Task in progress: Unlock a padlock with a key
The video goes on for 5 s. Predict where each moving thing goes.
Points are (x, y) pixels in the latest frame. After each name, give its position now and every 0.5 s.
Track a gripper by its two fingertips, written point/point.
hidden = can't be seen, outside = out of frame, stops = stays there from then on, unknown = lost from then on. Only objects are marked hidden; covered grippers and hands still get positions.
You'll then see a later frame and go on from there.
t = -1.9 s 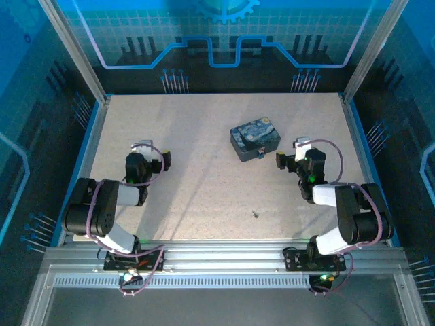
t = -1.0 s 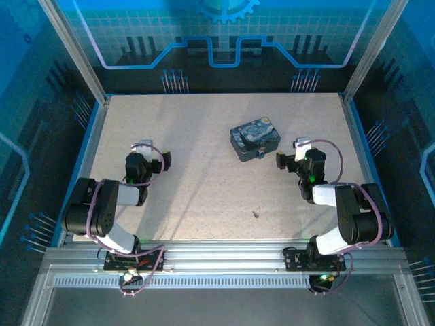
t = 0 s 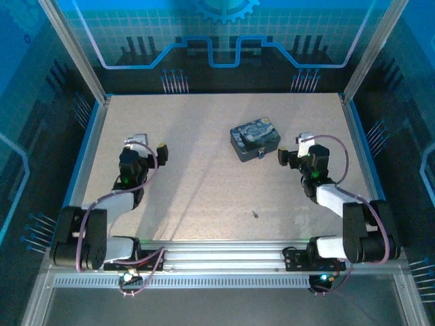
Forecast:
blue Starry Night tin box: (255, 139) (255, 139) (255, 139) (252, 141) (248, 145) (237, 153) (225, 162) stops
small metal padlock: (261, 154) (261, 154) (261, 154) (257, 157) (251, 161) (236, 169) (220, 178) stops
robot's left gripper: (136, 143)/(160, 142) (158, 133)/(178, 126) (210, 139)/(227, 133) (230, 143)/(245, 137) (231, 143)/(244, 137) (212, 150)/(226, 144) (204, 151)/(219, 146) (190, 153)/(208, 147) (199, 186)/(217, 182) (204, 188)/(221, 184) (204, 188)/(221, 184)
robot's right gripper: (284, 148)/(308, 146) (275, 131)/(295, 133) (267, 125)/(283, 129) (262, 128)/(274, 133) (260, 133)/(270, 137) (244, 151)/(254, 154) (235, 165)/(248, 167) (249, 169)/(264, 169) (255, 209)/(265, 207) (253, 215)/(261, 212) (255, 215)/(260, 213)

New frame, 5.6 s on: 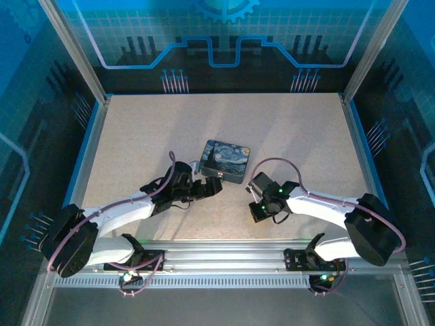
small metal key on ring: hidden hidden hidden hidden (216, 192) (217, 193) (217, 193) (220, 189) (223, 184) (224, 178) (224, 175)
robot's left gripper: (204, 188)/(221, 184) (206, 189)/(220, 179) (217, 193)/(224, 177) (221, 196)/(222, 178) (221, 192)/(220, 179) (220, 190)/(220, 183) (220, 189)/(220, 186) (220, 188)/(220, 188) (220, 166)/(220, 166) (225, 164)/(225, 164) (224, 163)/(224, 163)
robot's right gripper: (256, 213)/(256, 213) (250, 200)/(250, 199) (235, 186)/(235, 185) (220, 186)/(220, 186) (215, 189)/(215, 188) (217, 192)/(217, 192) (218, 191)/(218, 190) (221, 192)/(222, 190) (231, 184)/(237, 179) (228, 178)/(232, 174) (224, 181)/(226, 179)

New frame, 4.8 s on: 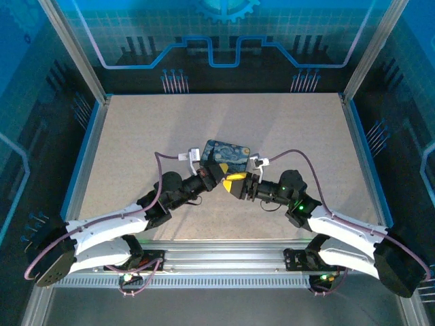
small metal key on ring: (225, 175) (224, 175) (222, 176) hidden hidden hidden hidden (214, 179) (217, 178) stops
robot's left gripper: (225, 163)/(225, 163) (224, 162)/(224, 162) (212, 164)/(220, 163) (186, 170)/(196, 160) (196, 180)/(203, 171) (201, 179)/(204, 175) (203, 175)/(203, 175) (210, 171)/(210, 171) (215, 173)/(215, 173) (215, 172)/(215, 172) (194, 167)/(211, 171)
robot's right gripper: (225, 181)/(228, 178) (222, 180)/(223, 180) (226, 179)/(226, 179) (226, 178)/(226, 178) (216, 181)/(216, 180) (212, 180)/(212, 180) (215, 187)/(220, 176) (225, 181)/(230, 171) (220, 183)/(220, 178) (219, 182)/(219, 182) (224, 179)/(224, 179)

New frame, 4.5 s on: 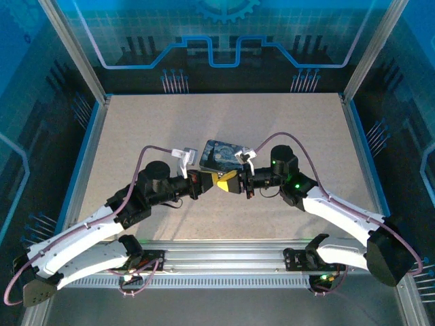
small metal key on ring: (217, 180) (220, 179) (228, 166) (227, 166) (227, 166) (227, 166) (228, 167) (228, 168) (234, 171) (241, 190) (237, 192)
robot's left gripper: (215, 172)/(215, 172) (195, 167)/(211, 171) (187, 178)/(207, 180) (201, 177)/(217, 181) (210, 179)/(223, 182) (215, 178)/(226, 180) (220, 175)/(228, 177) (225, 176)/(229, 176) (227, 178)/(230, 178) stops
robot's right gripper: (219, 182)/(219, 182) (224, 179)/(224, 179) (232, 166)/(232, 166) (230, 163)/(230, 163) (230, 163)/(230, 163) (231, 165)/(231, 165) (232, 165)/(232, 165) (232, 166)/(232, 166) (237, 158)/(237, 158) (246, 192)/(246, 192) (241, 196)/(241, 196)

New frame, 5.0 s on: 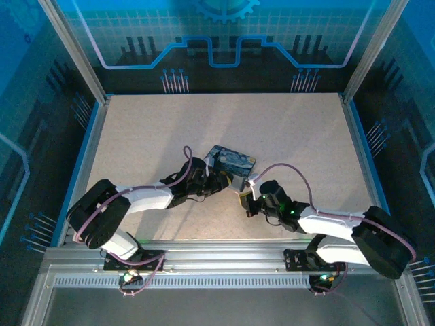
blue Starry Night tin box: (229, 168) (228, 168) (228, 168) (227, 167) (226, 166) stops
small metal key on ring: (237, 192) (232, 189) (232, 187) (231, 186) (230, 184) (229, 183) stops
robot's right gripper: (241, 196)/(241, 196) (236, 191)/(236, 191) (235, 190)/(235, 190) (235, 189)/(235, 189) (234, 188)/(234, 188) (232, 186)/(232, 186) (230, 183)/(230, 183) (230, 182)/(230, 182) (229, 180)/(229, 180) (230, 180)/(231, 180) (229, 190)/(229, 190)

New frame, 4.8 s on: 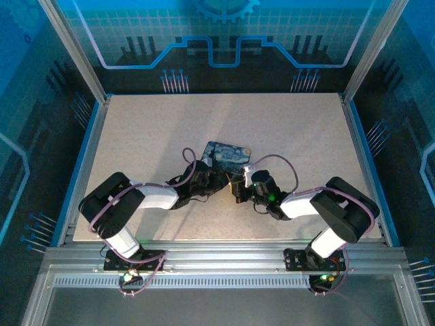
small metal key on ring: (228, 179) (226, 184) (223, 189) (222, 191) (222, 188) (223, 182) stops
robot's left gripper: (226, 179)/(229, 178) (219, 189)/(228, 184) (212, 189)/(219, 183) (219, 187)/(222, 183) (221, 185)/(222, 184) (222, 183)/(222, 183) stops
robot's right gripper: (231, 185)/(232, 185) (228, 190)/(228, 190) (226, 192)/(226, 192) (224, 193)/(224, 193) (225, 190)/(230, 192) (231, 193)/(242, 185) (228, 203)/(236, 188) (223, 197)/(229, 186) (224, 191)/(227, 186) (226, 188)/(226, 188) (225, 188)/(225, 188)

